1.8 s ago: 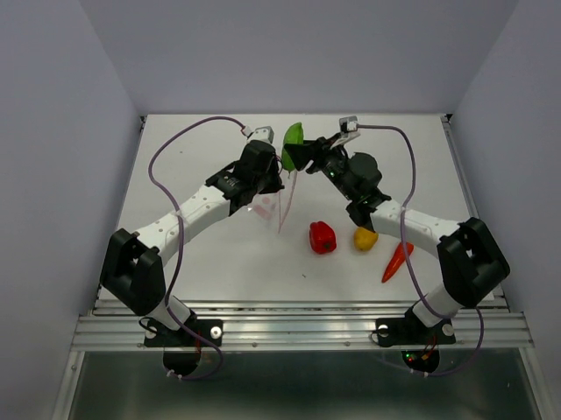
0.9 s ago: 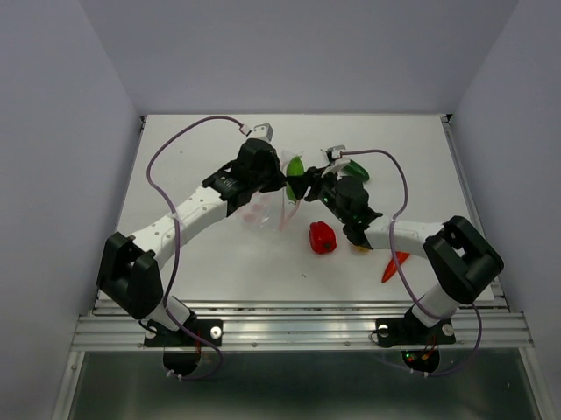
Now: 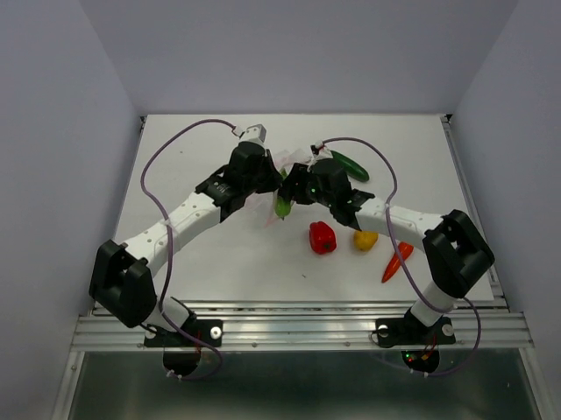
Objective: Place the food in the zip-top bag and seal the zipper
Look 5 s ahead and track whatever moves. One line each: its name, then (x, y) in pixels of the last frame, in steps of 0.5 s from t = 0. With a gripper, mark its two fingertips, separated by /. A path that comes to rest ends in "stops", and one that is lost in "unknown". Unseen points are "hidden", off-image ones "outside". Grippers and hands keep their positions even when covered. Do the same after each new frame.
clear zip-top bag: (275, 187) (274, 197) (273, 204) (293, 212) (302, 209) (291, 188) (275, 172) (273, 180) stops
light green vegetable: (284, 194) (288, 187) (286, 198) (298, 211) (305, 217) (291, 201) (265, 180) (264, 185) stops
robot's left gripper: (282, 178)/(282, 178) (285, 191)/(285, 191) (290, 179)/(290, 179) (295, 175)/(295, 175) (282, 179)/(282, 179) (280, 162)/(280, 162) (277, 146)/(277, 146) (282, 163)/(282, 163) stops
robot's right gripper: (276, 188)/(288, 189) (286, 169)/(297, 175) (280, 181)/(300, 186) (290, 182)/(317, 184) (280, 154)/(303, 145) (323, 127)/(347, 129) (336, 156)/(359, 150) (342, 171)/(353, 167) (341, 172)/(355, 168) (333, 164)/(352, 157) (338, 166)/(349, 162)

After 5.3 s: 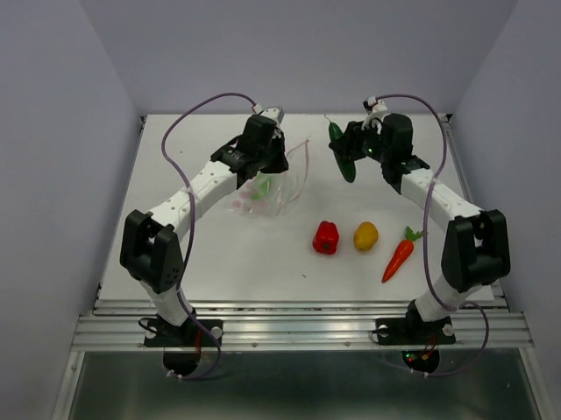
dark green cucumber: (342, 152) (301, 141) (295, 146) (296, 165) (290, 187) (276, 196) stops
red bell pepper: (325, 237) (325, 237) (325, 237) (325, 237) (325, 237) (325, 237) (325, 237) (325, 237) (325, 237) (328, 232) (328, 199)
robot's left gripper: (287, 165)/(287, 165) (289, 166)/(289, 166) (286, 162)/(286, 162) (286, 153)/(286, 153) (282, 157)/(282, 157) (279, 157)/(279, 157) (283, 158)/(283, 158) (284, 159)/(284, 159) stops
robot's right gripper: (327, 144)/(337, 142) (285, 135)/(292, 128) (285, 142)/(292, 135) (290, 155)/(299, 149) (294, 154)/(308, 149) (288, 149)/(312, 143) (312, 181)/(338, 181) (314, 218)/(342, 221) (313, 230)/(342, 234) (319, 231)/(340, 235) (324, 190)/(346, 193)

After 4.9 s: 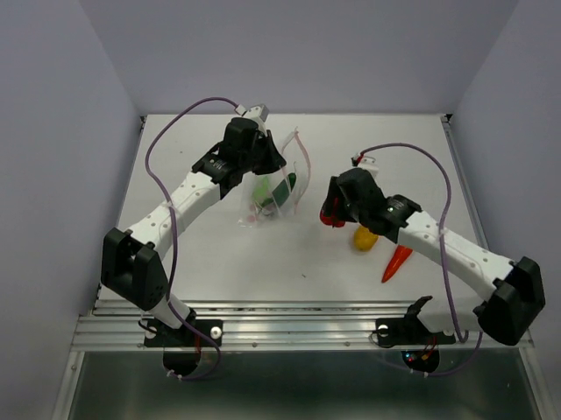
dark green cucumber: (280, 193) (279, 194) (275, 198) (269, 193) stops
red bell pepper: (333, 211) (310, 167) (301, 170) (279, 184) stops
yellow lemon: (366, 236) (366, 236) (366, 236) (366, 236) (366, 236) (365, 236) (363, 236) (358, 237) (360, 233) (331, 176) (302, 163)
robot's right gripper: (326, 206)/(348, 210) (297, 165)/(318, 163) (291, 171)/(312, 167) (276, 171)/(298, 162) (279, 171)/(306, 163) (340, 191)/(371, 197) (348, 224)/(376, 233) (348, 232)/(376, 241) (350, 231)/(370, 238) (314, 163)/(332, 165) (289, 165)/(308, 166)

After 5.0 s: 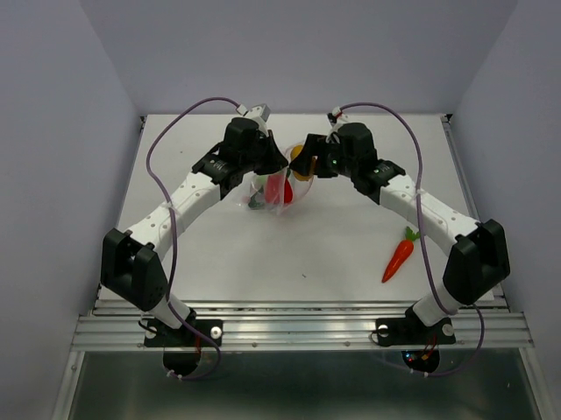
yellow lemon: (302, 163) (287, 187) (288, 187) (289, 188) (291, 189) (292, 189) (293, 188) (294, 190) (287, 196) (287, 196) (280, 197)
orange carrot with green leaves: (401, 255) (401, 255) (401, 255) (400, 255) (398, 240) (378, 200) (336, 139) (313, 146) (304, 161) (302, 162) (296, 164)
robot's right gripper: (289, 165)/(308, 166) (286, 158)/(312, 160) (367, 179)/(395, 192) (399, 236)/(423, 255) (400, 241)/(412, 250) (363, 179)/(376, 181) (327, 134)/(339, 128) (306, 141)/(319, 134) (297, 158)/(310, 153) (295, 160)/(308, 155) (289, 162)/(302, 157)

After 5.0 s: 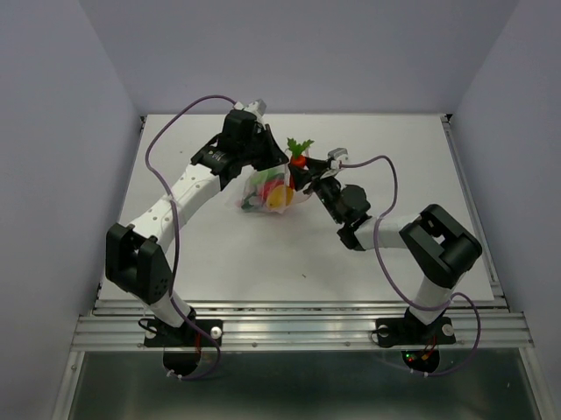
clear zip-top bag: (274, 185) (275, 181) (273, 180) (276, 173) (275, 180) (271, 183) (262, 193) (266, 207) (264, 215) (264, 216) (265, 210)
light green vegetable: (259, 179) (257, 179) (255, 180) (260, 175) (260, 177) (255, 182) (245, 193) (251, 206) stops
dark green cucumber: (262, 195) (264, 195) (260, 197) (263, 192) (262, 195) (255, 198) (248, 202) (253, 219) stops
red bell pepper: (273, 191) (273, 188) (268, 189) (272, 183) (271, 188) (264, 192) (256, 201) (264, 216) stops
yellow lemon: (280, 197) (285, 191) (282, 193) (284, 184) (280, 192) (273, 197) (262, 209) (268, 224) (261, 230) (263, 231) (265, 224)
orange carrot with green leaves: (296, 164) (295, 150) (291, 161) (280, 172) (276, 179) (272, 185) (265, 193) (271, 207) (268, 213) (269, 213) (270, 208)
robot's left gripper: (288, 159)/(288, 159) (288, 157)/(288, 157) (286, 155)/(286, 155) (284, 148)/(284, 148) (280, 153)/(280, 153) (277, 161)/(277, 161) (265, 176)/(265, 176) (267, 186)/(267, 186) (265, 196)/(265, 196) stops
robot's right gripper: (289, 162)/(302, 157) (287, 147)/(300, 145) (279, 155)/(294, 152) (283, 149)/(312, 146) (288, 136)/(321, 135) (311, 150)/(338, 145) (320, 165)/(335, 141) (310, 194)/(307, 163) (295, 195)/(291, 178) (292, 198)/(288, 182) (286, 192)/(286, 192)

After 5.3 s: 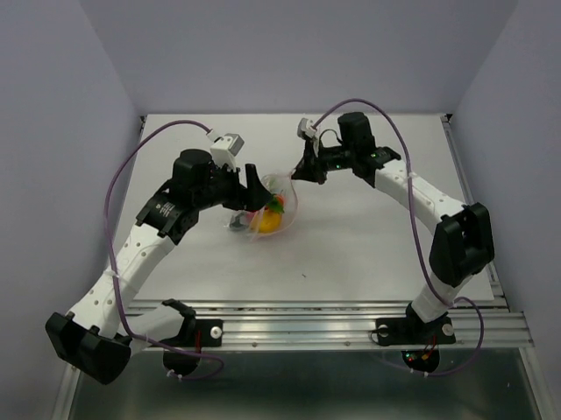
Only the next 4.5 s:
clear zip-top bag: (266, 207) (304, 165) (296, 176) (289, 186) (285, 190) (286, 187) (291, 184) (303, 179) (318, 164) (301, 149)
light green vegetable: (252, 207) (331, 168) (330, 187) (323, 189) (318, 186) (320, 186) (326, 183) (338, 179) (346, 160) (327, 156)
dark green cucumber: (251, 217) (314, 177) (312, 192) (306, 197) (303, 197) (304, 196) (310, 193) (319, 190) (329, 179) (304, 170)
red bell pepper: (260, 214) (304, 181) (297, 193) (295, 202) (295, 205) (294, 202) (298, 198) (305, 193) (319, 179) (297, 163)
yellow lemon: (266, 220) (283, 179) (275, 185) (272, 198) (273, 206) (272, 202) (275, 198) (281, 191) (299, 177) (279, 154)
orange carrot with green leaves: (271, 205) (306, 169) (303, 182) (298, 189) (297, 190) (299, 189) (302, 185) (309, 181) (325, 162) (308, 149)
robot's left gripper: (250, 191)/(273, 196) (264, 152)/(288, 163) (289, 138)/(303, 163) (297, 135)/(306, 165) (307, 146)/(310, 156) (306, 149)/(307, 152) (302, 151)/(303, 154) (293, 160)/(295, 163) (277, 176)/(279, 178) (248, 124)/(251, 125)
robot's right gripper: (289, 176)/(289, 176) (309, 148)/(309, 148) (306, 158)/(306, 158) (302, 162)/(302, 162) (299, 164)/(299, 164) (301, 160)/(301, 160) (309, 152)/(309, 152) (313, 150)/(313, 150) (349, 122)/(349, 122) (329, 95)/(329, 95)

